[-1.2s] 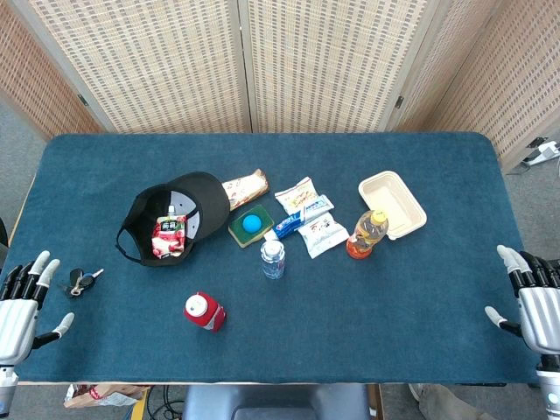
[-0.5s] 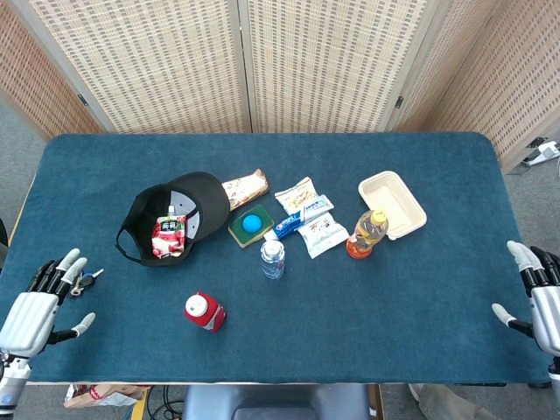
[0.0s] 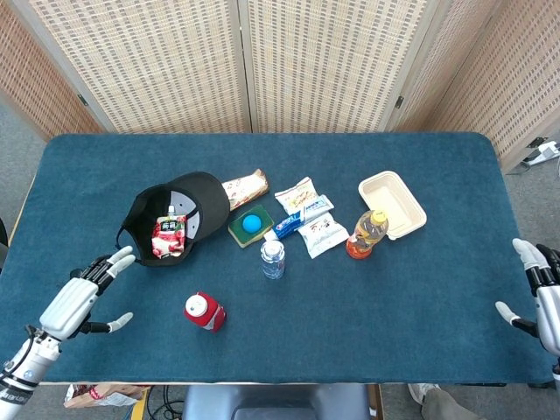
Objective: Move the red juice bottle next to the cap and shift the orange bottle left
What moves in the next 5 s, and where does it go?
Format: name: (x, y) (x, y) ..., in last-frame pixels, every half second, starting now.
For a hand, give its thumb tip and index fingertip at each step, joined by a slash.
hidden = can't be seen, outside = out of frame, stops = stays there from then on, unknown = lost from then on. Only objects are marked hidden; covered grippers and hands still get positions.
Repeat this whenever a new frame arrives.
red juice bottle with white cap: (205, 312) (205, 312) (205, 312) (207, 312) (205, 307) (205, 282) (210, 269) (212, 265) (212, 262) (210, 257) (209, 255)
left robot hand: (131, 315)/(134, 257) (172, 327)/(189, 272) (196, 331)/(214, 277) (213, 326)/(229, 284) (215, 319)/(222, 294) (216, 293)/(221, 268) (222, 279)/(226, 254) (223, 276)/(228, 241) (222, 277)/(225, 229) (210, 277)/(209, 223) (166, 271)/(159, 216)
right robot hand: (497, 304)/(514, 241) (495, 304)/(511, 242) (498, 308)/(515, 245) (502, 310)/(521, 248) (503, 310)/(523, 248) (506, 312)/(528, 249) (510, 313)/(534, 251) (514, 314)/(539, 251) (515, 314)/(540, 251) (514, 312)/(538, 249) (500, 308)/(518, 244)

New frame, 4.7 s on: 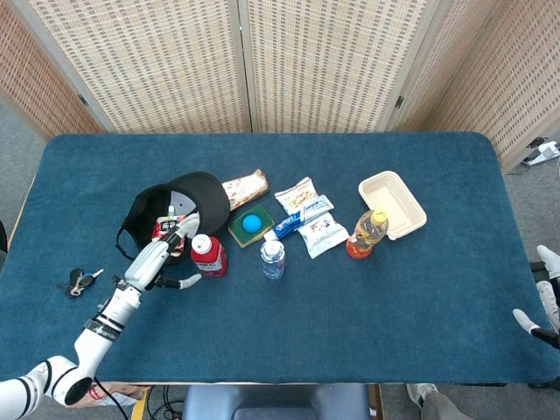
orange drink bottle with yellow cap: (367, 234) (367, 234) (367, 234) (367, 234) (367, 234) (367, 234) (363, 235) (341, 248) (333, 254) stops
left robot hand: (200, 276)/(199, 220) (143, 268)/(132, 213) (94, 285)/(78, 230) (95, 290)/(79, 234) (99, 291)/(82, 235) (95, 290)/(77, 234) (93, 288)/(76, 232) (93, 287)/(76, 231) (88, 288)/(70, 232) stops
right robot hand: (514, 311)/(538, 248) (491, 306)/(504, 241) (450, 298)/(460, 232) (426, 281)/(448, 219) (389, 265)/(406, 208) (362, 255)/(374, 201) (354, 242)/(355, 215) (335, 256)/(333, 228) (327, 264)/(323, 233) (328, 268)/(324, 229) (330, 273)/(331, 213)

